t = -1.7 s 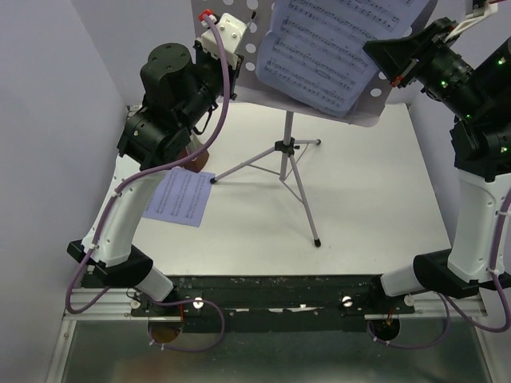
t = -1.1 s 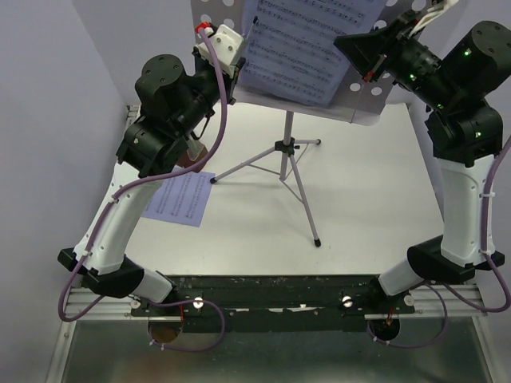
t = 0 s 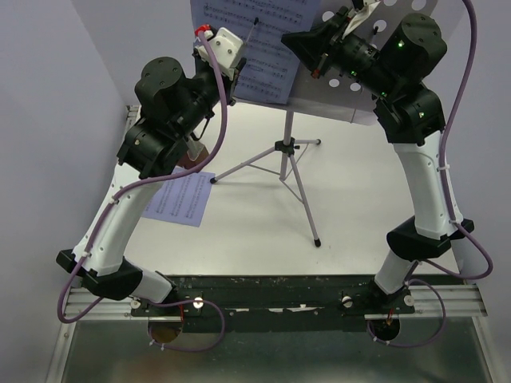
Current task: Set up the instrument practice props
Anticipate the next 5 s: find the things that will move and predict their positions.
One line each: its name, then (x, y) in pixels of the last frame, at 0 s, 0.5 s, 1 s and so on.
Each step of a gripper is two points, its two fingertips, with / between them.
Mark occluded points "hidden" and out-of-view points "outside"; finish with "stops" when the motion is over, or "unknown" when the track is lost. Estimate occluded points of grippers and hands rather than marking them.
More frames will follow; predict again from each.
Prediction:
robot's left gripper: (245, 59)/(245, 59) (245, 59)/(245, 59) (240, 58)/(253, 67) (222, 68)/(250, 85) (196, 122)/(225, 137) (193, 192)/(220, 195) (186, 237)/(204, 221) (177, 231)/(185, 210) (176, 220)/(181, 202) (176, 217)/(180, 207) (176, 214)/(176, 214)
robot's right gripper: (283, 36)/(283, 36) (283, 35)/(285, 33) (282, 37)/(288, 30) (291, 45)/(313, 21) (297, 89)/(318, 50) (315, 233)/(307, 194) (311, 262)/(304, 233) stops

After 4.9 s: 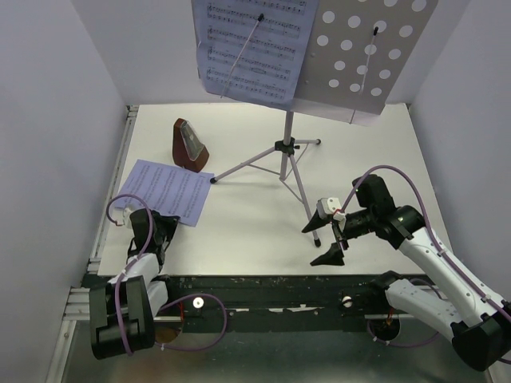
purple sheet music page: (164, 192) (194, 198) (223, 203) (250, 206) (268, 201) (287, 196) (307, 194) (356, 184) (413, 150) (419, 144) (415, 132)
robot's left gripper: (176, 216)/(176, 216) (169, 191)/(169, 191) (200, 210)/(200, 210) (231, 242)/(231, 242) (245, 245)/(245, 245) (253, 240)/(253, 240) (256, 234)/(256, 234) (238, 174)/(254, 203) (292, 126)/(312, 157) (315, 106)/(334, 143) (318, 74)/(338, 97)
robot's right gripper: (310, 262)/(303, 232) (312, 264)/(304, 234) (318, 255)/(312, 223) (319, 242)/(320, 217) (315, 225)/(322, 208) (317, 218)/(316, 204) (325, 202)/(325, 202) (375, 175)/(375, 175) (445, 129)/(445, 129) (434, 164)/(434, 164) (415, 148)/(415, 148)

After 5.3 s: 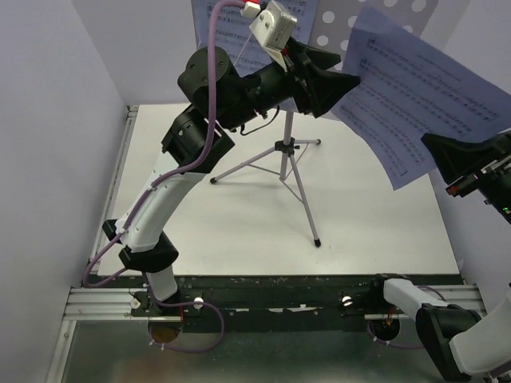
purple sheet music page: (419, 97) (437, 89) (444, 61) (447, 60) (444, 61) (438, 67) (451, 70) (446, 67) (441, 67) (424, 62) (412, 58)
robot's left gripper: (338, 55)/(356, 74) (367, 57)/(383, 69) (363, 69)/(378, 78) (358, 75)/(371, 83) (362, 77)/(367, 80) (364, 79)/(365, 80) (365, 75)/(370, 79) (369, 75)/(371, 76) stops
robot's right gripper: (427, 130)/(427, 130) (472, 115)/(472, 115) (472, 87)/(472, 87) (481, 71)/(481, 71) (465, 69)/(465, 69) (455, 81)/(455, 81) (483, 84)/(483, 84) (481, 82)/(481, 82) (471, 84)/(471, 84) (437, 86)/(437, 86) (421, 71)/(421, 71)

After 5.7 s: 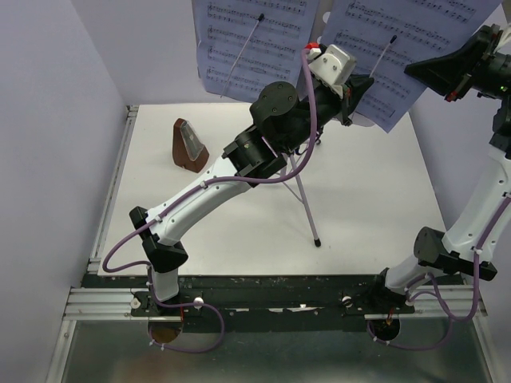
purple sheet music page: (395, 53) (383, 54) (379, 54) stops
brown wooden metronome: (189, 148) (189, 148) (189, 148) (189, 148) (189, 148) (189, 148) (189, 148) (188, 149) (181, 160) (186, 187) (232, 202)
clear plastic metronome cover: (192, 141) (192, 141) (192, 141) (192, 141) hidden hidden (192, 142) (190, 144) (182, 155) (187, 181) (232, 198)
robot's left gripper: (371, 77)/(371, 77) (371, 76)/(371, 76) (359, 69)/(372, 77) (333, 73)/(363, 94) (242, 148)/(268, 168) (184, 151)/(209, 140) (174, 130)/(194, 113) (173, 146)/(191, 132) (172, 145)/(184, 135) (167, 186)/(181, 176) (221, 204)/(236, 195)
robot's right gripper: (406, 66)/(406, 66) (397, 71)/(401, 67) (395, 78)/(408, 64) (396, 104)/(428, 82) (369, 179)/(393, 160) (343, 204)/(357, 188) (338, 209)/(349, 194) stops

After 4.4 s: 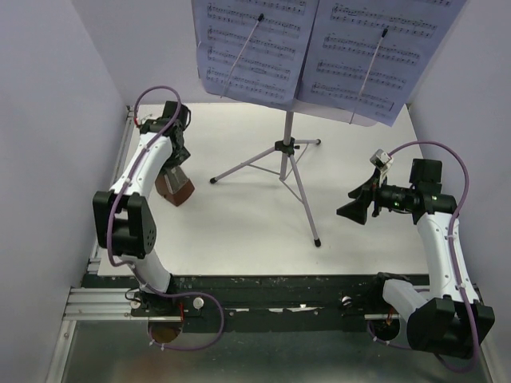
brown wooden metronome: (173, 183) (220, 198) (248, 208) (248, 210) (248, 209) (248, 209) (257, 222) (259, 227) (256, 227) (259, 230) (260, 228)
clear plastic metronome cover: (175, 176) (220, 194) (248, 205) (250, 206) (251, 206) (251, 206) (263, 220) (267, 224) (266, 224) (270, 227) (271, 226)
robot's left gripper: (164, 173)/(177, 164) (205, 203)/(221, 194) (236, 207)/(258, 193) (235, 199)/(262, 194) (215, 192)/(230, 192) (237, 174)/(237, 174) (245, 211)/(245, 211) (219, 199)/(235, 201) (227, 203)/(245, 206) (239, 204)/(253, 208) (249, 207)/(259, 207)
robot's right gripper: (338, 210)/(349, 195) (338, 211)/(348, 195) (337, 215)/(347, 197) (328, 229)/(333, 206) (307, 250)/(302, 221) (299, 247)/(293, 218) (277, 234)/(280, 208) (261, 229)/(268, 207) (260, 217)/(264, 206) (264, 222)/(265, 208) (266, 222)/(266, 207)

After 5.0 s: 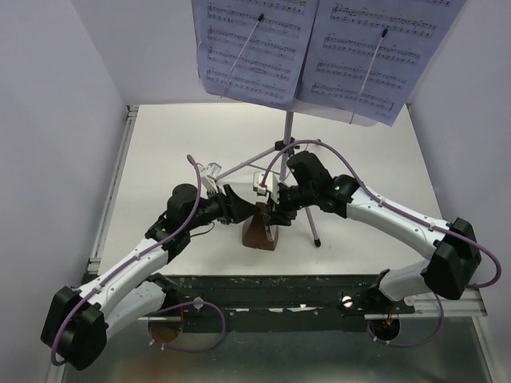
clear plastic metronome cover: (271, 226) (272, 228) (272, 228) (273, 227) (277, 225) (290, 223) (337, 219) (375, 194) (376, 172) (373, 180) (373, 181)
robot's left gripper: (249, 207)/(259, 207) (241, 207)/(256, 215) (249, 212)/(254, 239) (262, 218)/(264, 233) (262, 217)/(264, 235) (259, 215)/(262, 233) (251, 207)/(258, 230) (231, 195)/(246, 223) (214, 205)/(232, 232) (221, 212)/(239, 230) (239, 232)/(239, 232)
robot's right gripper: (266, 222)/(266, 207) (270, 226)/(269, 211) (269, 228)/(264, 213) (269, 228)/(264, 214) (279, 227)/(274, 212) (291, 228)/(287, 213) (330, 217)/(333, 202) (382, 190)/(393, 182) (374, 171)/(384, 165) (365, 180)/(383, 172) (357, 204)/(369, 190)

